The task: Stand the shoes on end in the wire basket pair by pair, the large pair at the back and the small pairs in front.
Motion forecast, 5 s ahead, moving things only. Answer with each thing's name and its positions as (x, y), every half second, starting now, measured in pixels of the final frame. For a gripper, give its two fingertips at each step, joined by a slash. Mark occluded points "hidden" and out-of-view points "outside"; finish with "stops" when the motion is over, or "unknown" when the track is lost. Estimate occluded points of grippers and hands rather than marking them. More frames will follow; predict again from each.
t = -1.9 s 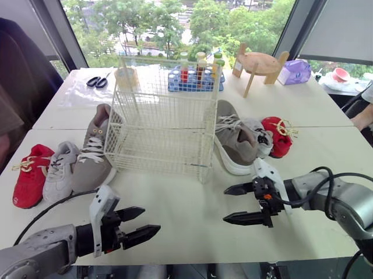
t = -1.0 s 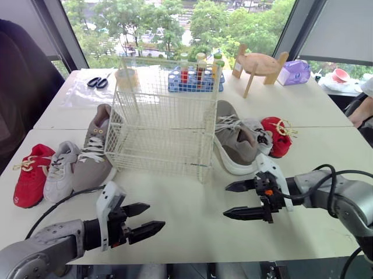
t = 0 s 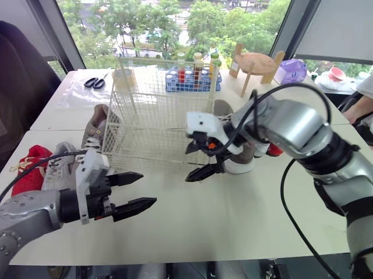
white wire basket: (161, 121) (163, 113) (165, 108) (167, 106) (168, 107) (168, 108) (169, 109) (166, 107) stops
large gray sneaker: (232, 137) (232, 137) (231, 136) (230, 136) (231, 136) (231, 136) (232, 137) (251, 63) (214, 22) (164, 40) (166, 36)
left gripper: (144, 176)/(157, 199) (155, 173)/(170, 195) (160, 172)/(176, 192) (159, 172)/(174, 191) (159, 171)/(174, 191) (160, 171)/(174, 190) (161, 170)/(174, 189) (130, 100)/(134, 102) (90, 24)/(83, 5) (100, 28)/(107, 16) (107, 35)/(114, 24)
right gripper: (185, 153)/(185, 181) (191, 149)/(195, 163) (196, 141)/(202, 150) (200, 125)/(202, 147) (211, 126)/(210, 144) (225, 131)/(221, 141) (239, 137)/(232, 139) (272, 59)/(265, 59) (258, 0)/(252, 6) (213, 17)/(210, 34) (244, 0)/(216, 35)

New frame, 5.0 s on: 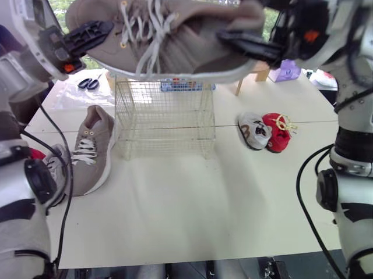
large gray sneaker: (166, 36) (149, 18) (152, 13) (178, 18) (200, 4) (192, 26) (187, 38) (186, 42) (182, 49) (184, 55) (189, 61)
left gripper: (107, 35)/(114, 24) (99, 31)/(103, 19) (107, 37)/(110, 24) (129, 53)/(134, 44) (142, 87)/(150, 83) (134, 116)/(152, 116) (131, 127)/(153, 127) (134, 128)/(156, 128) (134, 131)/(155, 132) (115, 120)/(138, 119) (91, 105)/(116, 103)
right gripper: (244, 0)/(216, 35) (219, 2)/(209, 13) (200, 2)/(199, 0) (202, 0)/(199, 0) (225, 2)/(222, 5) (205, 14)/(194, 28) (199, 27)/(185, 47) (209, 30)/(193, 45) (203, 37)/(193, 45) (218, 36)/(208, 47) (239, 31)/(228, 49)

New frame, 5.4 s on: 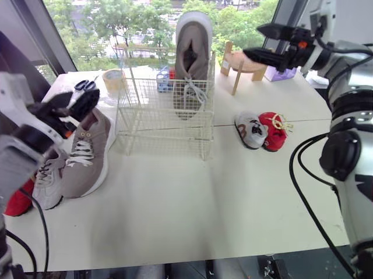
white wire basket: (166, 105) (167, 104) (169, 104) (169, 109) (170, 110) (169, 110) (168, 110) (171, 108) (176, 108) stops
large gray sneaker: (193, 65) (195, 64) (196, 64) (193, 66) (196, 66) (195, 67) (195, 67) (197, 66) (202, 65) (201, 66) (199, 67)
large gray sneaker: (88, 153) (89, 153) (90, 152) (90, 153) (92, 151) (91, 151) (91, 152) (63, 101) (84, 27) (135, 13) (145, 40)
small white sneaker: (251, 130) (252, 130) (253, 131) (252, 131) (254, 132) stops
small white sneaker: (50, 177) (51, 176) (52, 176) (50, 176) (52, 174) (52, 175) (51, 175) (52, 174) stops
small red sneaker: (273, 132) (274, 132) (274, 132) (274, 133) (275, 133) stops
left gripper: (73, 92)/(99, 90) (87, 118)/(110, 121) (101, 143)/(121, 153) (105, 144)/(125, 155) (84, 123)/(107, 129) (86, 113)/(98, 117) (90, 116)/(96, 121) (48, 71)/(57, 73) outside (132, 0)/(143, 0) (123, 15)/(134, 17)
right gripper: (256, 28)/(243, 51) (224, 77)/(217, 96) (191, 126)/(191, 142) (193, 140)/(192, 149) (178, 123)/(178, 142) (180, 116)/(178, 139) (185, 115)/(178, 136) (193, 109)/(183, 127) (206, 87)/(196, 104) (218, 75)/(207, 92) (221, 77)/(210, 93)

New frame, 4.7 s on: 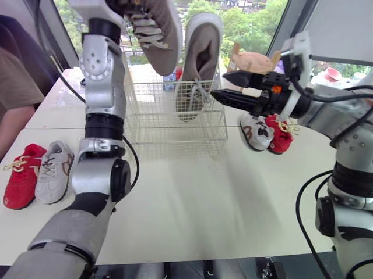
large gray sneaker: (152, 22) (140, 51) (146, 68) (147, 69) (145, 70) (145, 70) (142, 71) (138, 70) stops
small white sneaker: (256, 132) (255, 133) (259, 134) (259, 134) (258, 134) (258, 134) (252, 133) (319, 3) (213, 16) (156, 28) (131, 7)
left gripper: (132, 0)/(143, 0) (117, 24)/(129, 28) (127, 57)/(137, 55) (115, 83)/(145, 88) (160, 135)/(181, 143) (163, 143)/(182, 152) (159, 141)/(178, 152) (125, 74)/(129, 68) (111, 40)/(107, 19) (112, 30)/(117, 9) (90, 15)/(93, 0)
right gripper: (222, 76)/(210, 92) (221, 77)/(209, 94) (217, 79)/(206, 96) (249, 76)/(234, 87) (268, 119)/(247, 126) (271, 134)/(249, 138) (261, 135)/(248, 141) (329, 3)/(318, 12) (240, 2)/(230, 20) (192, 12)/(186, 35) (274, 0)/(280, 0)

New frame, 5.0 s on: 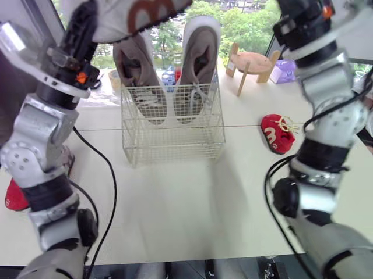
small white sneaker: (131, 7) (153, 10) (181, 29) (191, 52) (197, 76) (202, 100) (203, 106) (202, 106) (202, 106) (205, 106) (207, 105)
small white sneaker: (54, 173) (54, 174) (53, 174) (53, 174) (53, 174) (53, 174) (52, 175) (52, 176) (52, 175) (57, 168) (74, 102)
left gripper: (90, 15)/(93, 0) (117, 22)/(119, 9) (145, 41)/(151, 29) (147, 68)/(157, 60) (144, 97)/(157, 94) (140, 126)/(156, 128) (100, 133)/(124, 134) (64, 137)/(83, 140) (58, 144)/(80, 150) (61, 142)/(77, 148) (54, 71)/(73, 68)
right gripper: (274, 0)/(280, 0) (223, 6)/(230, 0) (212, 8)/(216, 0) (207, 27)/(208, 29) (204, 50)/(202, 65) (200, 73)/(196, 101) (210, 53)/(211, 87) (197, 97)/(206, 133) (195, 108)/(202, 144) (197, 101)/(199, 137) (203, 88)/(201, 120)

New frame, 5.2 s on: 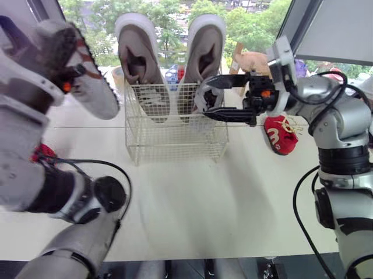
large gray sneaker: (202, 68) (204, 68) (205, 68) (204, 69) (203, 69) (202, 71) (201, 71) (201, 71) (194, 69) stops
large gray sneaker: (142, 67) (144, 67) (146, 67) (144, 67) (143, 68) (142, 70) (142, 70) (141, 70) (134, 70) stops
small white sneaker: (82, 70) (122, 78) (146, 76) (150, 97) (154, 110) (153, 111) (153, 111) (152, 111) (147, 110) stops
small red sneaker: (281, 135) (282, 135) (283, 135) (282, 135) (282, 135) (280, 135) (279, 135) (280, 132) (290, 81) hidden (186, 20)
left gripper: (50, 36)/(72, 28) (102, 55)/(124, 48) (140, 63)/(161, 55) (140, 92)/(162, 91) (136, 116)/(158, 124) (156, 142)/(177, 151) (166, 150)/(185, 158) (168, 149)/(186, 156) (146, 105)/(153, 100) (116, 21)/(106, 0) (126, 15)/(117, 0)
right gripper: (205, 83)/(202, 113) (208, 82)/(204, 111) (214, 83)/(207, 111) (222, 86)/(214, 110) (237, 91)/(228, 109) (286, 115)/(264, 121) (293, 131)/(271, 132) (291, 139)/(272, 138) (300, 92)/(284, 93) (268, 7)/(258, 13) (216, 16)/(203, 31)

